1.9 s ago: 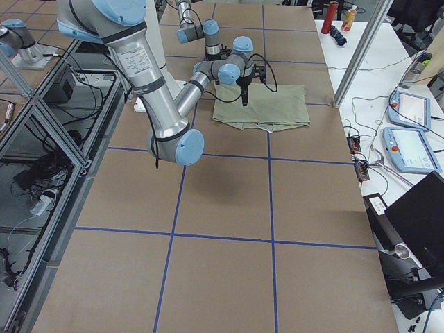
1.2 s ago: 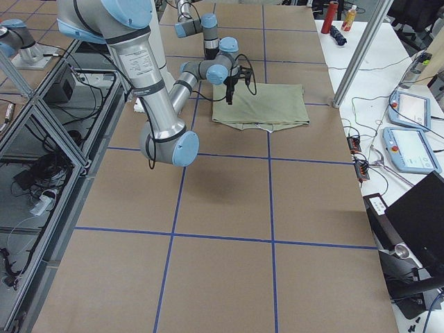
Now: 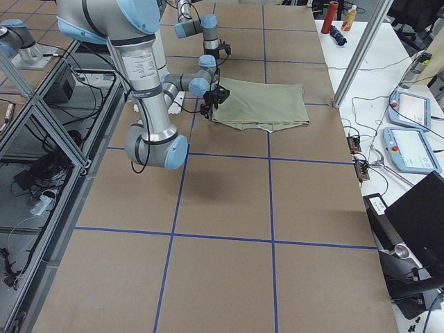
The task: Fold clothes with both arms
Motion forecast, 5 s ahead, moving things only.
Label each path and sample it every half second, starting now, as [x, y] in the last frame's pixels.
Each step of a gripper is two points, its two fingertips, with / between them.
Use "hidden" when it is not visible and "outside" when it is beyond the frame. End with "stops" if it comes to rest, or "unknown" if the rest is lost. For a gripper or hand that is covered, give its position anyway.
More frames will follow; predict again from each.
olive green shirt: [260, 105] [260, 105] [260, 105] [260, 105] [260, 105] [260, 105] [261, 105] [261, 105] [262, 105] [250, 102] [239, 100]
robot's left gripper: [216, 81]/[216, 81] [216, 81]/[216, 82] [216, 81]/[216, 82] [216, 81]/[216, 82] [216, 82]/[216, 82] [216, 82]/[216, 82] [216, 82]/[216, 82] [216, 82]/[216, 82] [216, 81]/[216, 82] [213, 76]/[213, 76] [198, 64]/[198, 64]
robot's right gripper: [216, 109]/[207, 119] [217, 110]/[208, 119] [218, 108]/[209, 117] [220, 108]/[211, 118] [220, 108]/[211, 118] [219, 110]/[210, 119] [217, 112]/[211, 119] [216, 113]/[216, 114] [218, 107]/[217, 108] [215, 101]/[214, 101] [198, 87]/[197, 88]

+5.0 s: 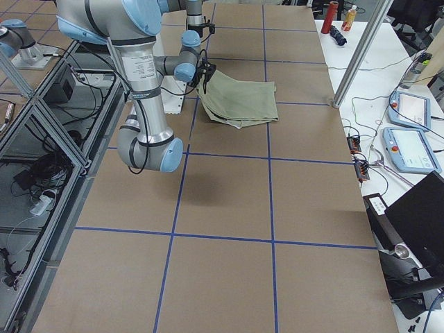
robot's left gripper: [199, 65]/[199, 65] [194, 62]/[194, 62] [218, 67]/[218, 67] [235, 69]/[235, 70] [243, 73]/[243, 73] [254, 75]/[254, 75] [268, 67]/[271, 70] [270, 61]/[275, 66] [272, 45]/[275, 50] [275, 15]/[275, 23] outside
robot's right gripper: [199, 89]/[199, 89] [197, 87]/[196, 87] [218, 92]/[218, 92] [238, 93]/[238, 94] [247, 98]/[247, 98] [256, 99]/[255, 100] [272, 100]/[267, 107] [280, 95]/[272, 107] [286, 104]/[280, 117] [290, 128]/[289, 144] [281, 161]/[285, 180]

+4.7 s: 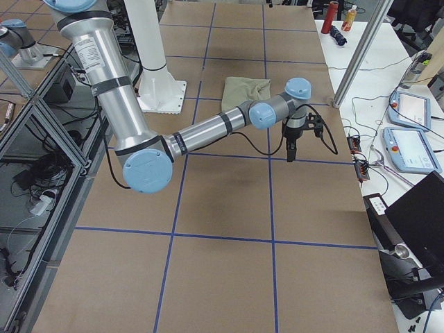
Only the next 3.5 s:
robot's left gripper: [274, 4]/[272, 12] outside outside outside stops
robot's right gripper: [289, 140]/[290, 156] [274, 170]/[279, 191] [263, 182]/[267, 204] [255, 190]/[256, 213] [245, 202]/[243, 226] [236, 211]/[235, 236] stops

